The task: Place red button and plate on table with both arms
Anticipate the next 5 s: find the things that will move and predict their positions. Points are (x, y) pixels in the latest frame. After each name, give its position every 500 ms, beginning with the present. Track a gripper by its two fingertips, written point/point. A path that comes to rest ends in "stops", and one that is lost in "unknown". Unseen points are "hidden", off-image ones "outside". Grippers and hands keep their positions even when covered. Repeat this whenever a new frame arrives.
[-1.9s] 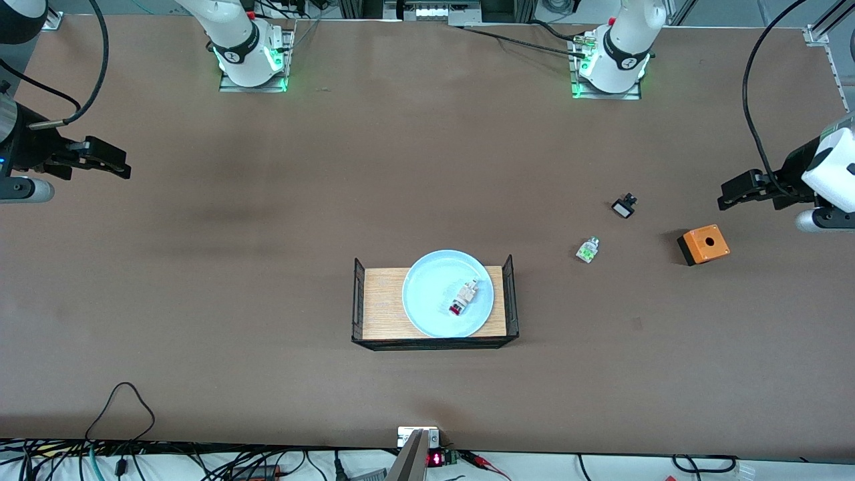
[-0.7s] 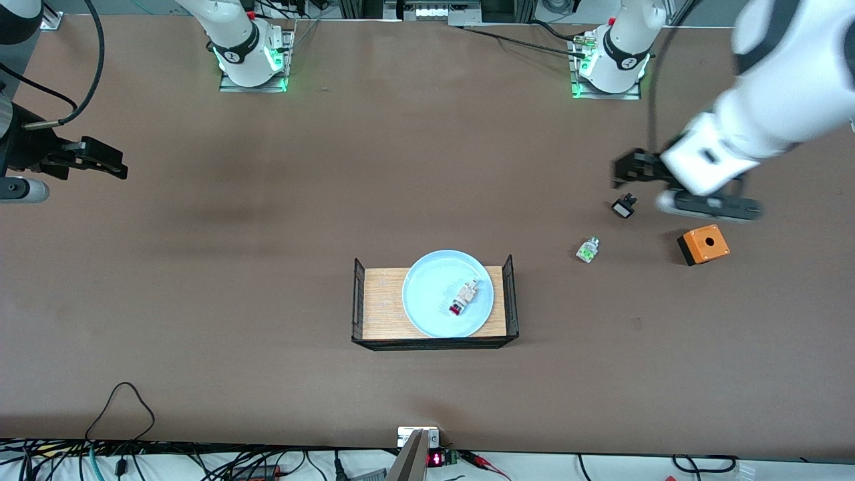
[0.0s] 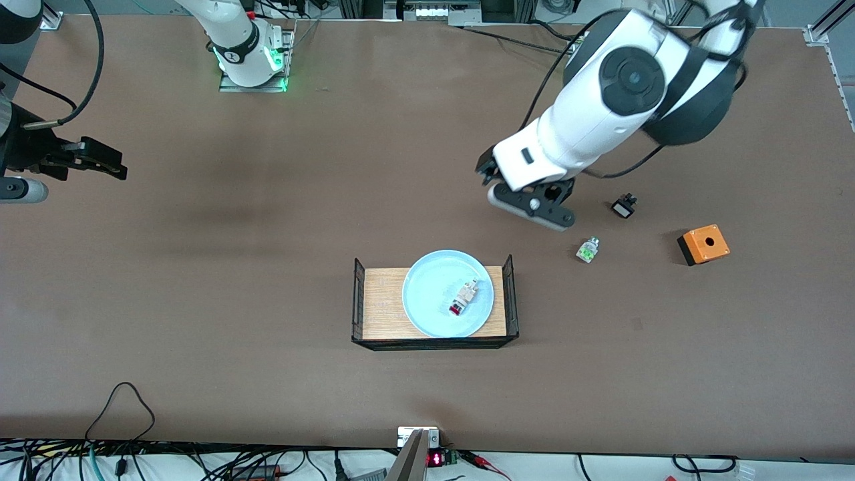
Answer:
robot's left gripper: (487, 181)/(531, 199) (467, 231)/(510, 244) (441, 246)/(484, 256) (434, 259)/(477, 269) (437, 276)/(479, 284) (441, 284)/(482, 291) (439, 283)/(480, 290) (439, 282)/(478, 290) (448, 286)/(463, 288) stops

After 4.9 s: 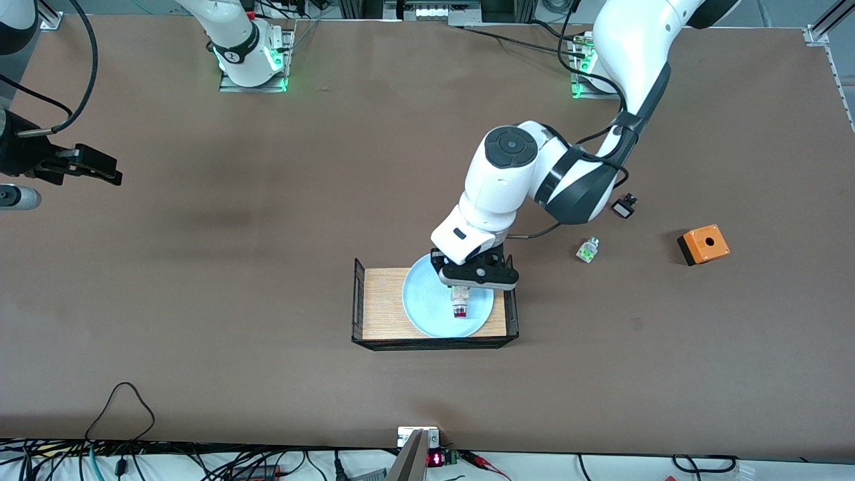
red push button: (460, 298) (469, 286) (521, 263) (586, 273) (651, 285) (716, 296) (695, 288) (671, 280) (655, 273) (650, 271) (648, 269)
robot's left gripper: (449, 284)/(464, 285) (456, 273)/(473, 274) (506, 250)/(523, 248) (603, 280)/(621, 276) (679, 295)/(696, 289) (703, 287)/(719, 282) (685, 265)/(700, 264) (656, 266)/(670, 266) (652, 260)/(665, 260) (645, 263)/(657, 263) (639, 261)/(657, 262)
robot's right gripper: (64, 180)/(117, 180) (64, 180)/(118, 180) (65, 182)/(119, 182) (80, 184)/(130, 183) (161, 190)/(209, 197) (227, 205)/(272, 223) (277, 203)/(317, 226) (334, 216)/(367, 242) (382, 218)/(415, 241) (385, 240)/(417, 264) (383, 256)/(414, 278)

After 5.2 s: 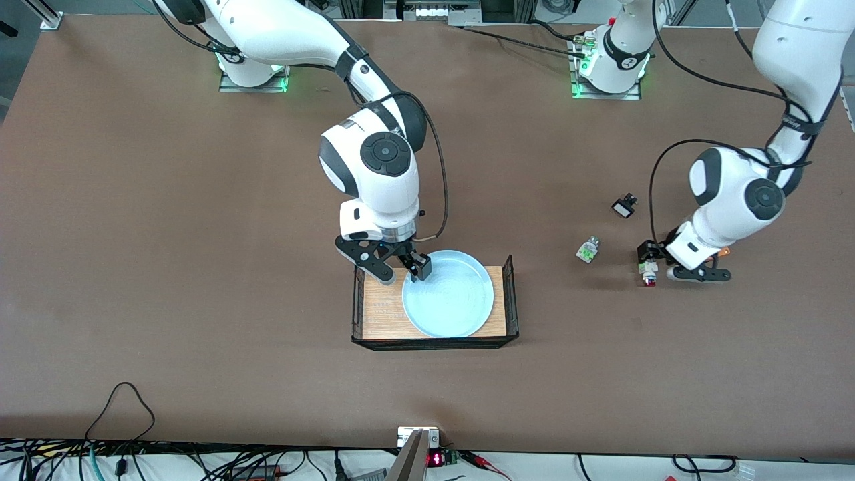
light blue plate: (448, 294) (448, 294) (448, 294) (448, 294) (448, 294) (447, 294) (444, 293) (439, 292) (434, 287) (426, 275) (404, 251)
robot's left gripper: (643, 261)/(668, 262) (688, 260)/(730, 261) (737, 254)/(789, 256) (721, 240)/(776, 244) (707, 231)/(758, 233) (714, 230)/(766, 231) (726, 219)/(781, 220) stops
robot's right gripper: (383, 257)/(413, 278) (390, 264)/(416, 283) (394, 268)/(414, 282) (393, 267)/(414, 282) (386, 258)/(416, 281) (390, 260)/(417, 279) (398, 266)/(410, 275) (404, 270)/(405, 270) (397, 261)/(398, 262) (392, 249)/(393, 250) (368, 222)/(369, 222)

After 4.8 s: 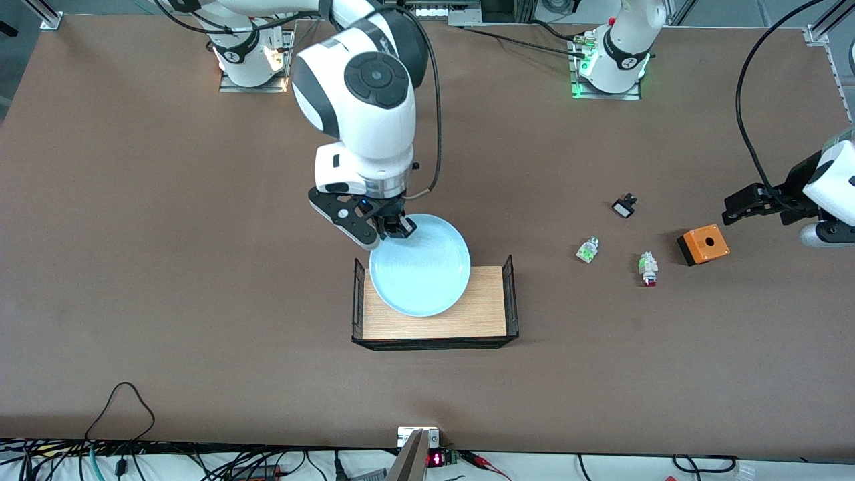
light blue plate: (419, 265) (382, 232) (324, 206) (255, 198) (220, 198) (185, 200) (212, 231) (214, 246) (214, 260) (228, 262) (238, 266)
robot's right gripper: (381, 234)/(382, 235) (339, 204)/(340, 205) (276, 183)/(277, 184) (199, 184)/(201, 184) (162, 190)/(164, 190) (128, 200)/(130, 200) (160, 236)/(161, 236) (153, 253)/(155, 252) (162, 264)/(163, 264) (190, 264)/(191, 264) (198, 271)/(200, 271)

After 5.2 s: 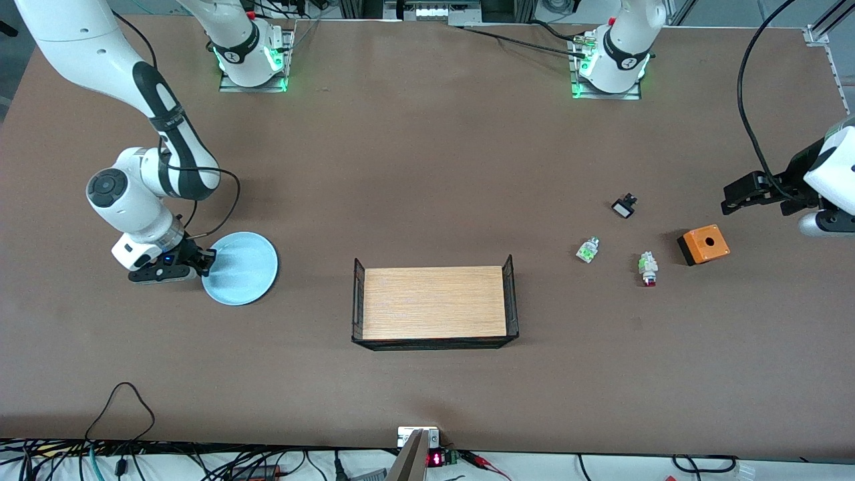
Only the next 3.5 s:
robot's right gripper: (202, 274)/(205, 274) (199, 278)/(219, 276) (187, 282)/(223, 278) (187, 291)/(224, 285) (124, 252)/(171, 244) (97, 203)/(147, 196) (60, 179)/(117, 172) (47, 157)/(106, 157)

